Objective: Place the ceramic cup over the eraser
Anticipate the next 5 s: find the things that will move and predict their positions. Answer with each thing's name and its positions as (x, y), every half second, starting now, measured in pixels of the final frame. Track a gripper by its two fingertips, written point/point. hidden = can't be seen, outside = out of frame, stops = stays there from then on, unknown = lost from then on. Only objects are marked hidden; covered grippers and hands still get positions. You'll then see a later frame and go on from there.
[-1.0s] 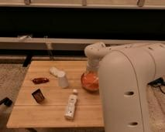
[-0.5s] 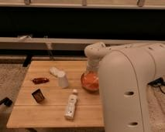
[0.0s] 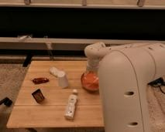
robot's right gripper: (84, 76)/(97, 77) (84, 76)/(97, 77) (84, 76)/(97, 77) (84, 76)/(97, 77) (80, 73)/(93, 74) (64, 75)/(77, 73) (53, 81)/(66, 77) (53, 80)/(65, 75) (54, 78)/(66, 73) (55, 80)/(67, 75) (59, 81)/(64, 79)

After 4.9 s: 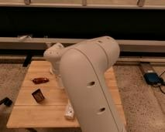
white ceramic cup: (62, 80) (61, 79) (59, 78) (51, 83) (42, 89) (38, 92) (37, 93) (35, 94) (37, 95) (40, 97) (40, 99)
robot's right gripper: (58, 81)/(65, 78) (61, 76)/(62, 76) (59, 75)/(60, 75) (51, 86)/(52, 85) (41, 88)/(42, 87) (35, 88)/(36, 87) (31, 91)/(32, 90) (28, 94)/(34, 87) (26, 99)/(41, 85) (27, 98)/(44, 85) (31, 95)/(48, 84)

